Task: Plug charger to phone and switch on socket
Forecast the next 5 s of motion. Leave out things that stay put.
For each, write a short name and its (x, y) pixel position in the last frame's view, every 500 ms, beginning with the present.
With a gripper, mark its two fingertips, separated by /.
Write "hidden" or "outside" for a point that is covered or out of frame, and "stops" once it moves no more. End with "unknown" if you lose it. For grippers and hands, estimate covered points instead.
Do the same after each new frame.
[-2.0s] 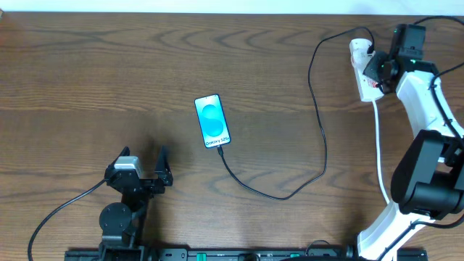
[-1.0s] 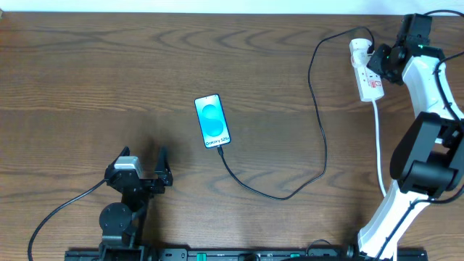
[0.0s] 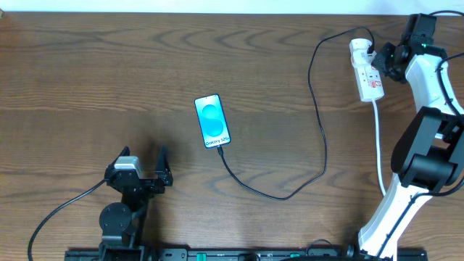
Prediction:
robot's right gripper: (385, 65)/(385, 65) (382, 68)/(382, 68) (377, 70)/(377, 70) (376, 66)/(376, 66) (375, 67)/(375, 67) (375, 67)/(375, 67) (376, 67)/(376, 67) (382, 61)/(382, 61) (382, 48)/(382, 48) (374, 72)/(374, 72) (329, 109)/(330, 109)

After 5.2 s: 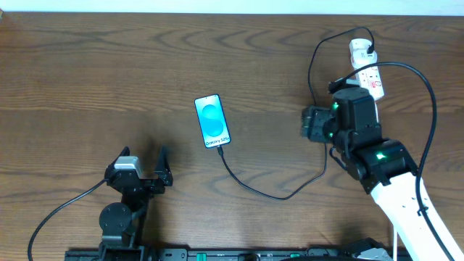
robot's right gripper: (302, 111)/(334, 115) (304, 112)/(342, 118) (325, 104)/(371, 101) (346, 134)/(388, 130) (340, 148)/(383, 143) stops

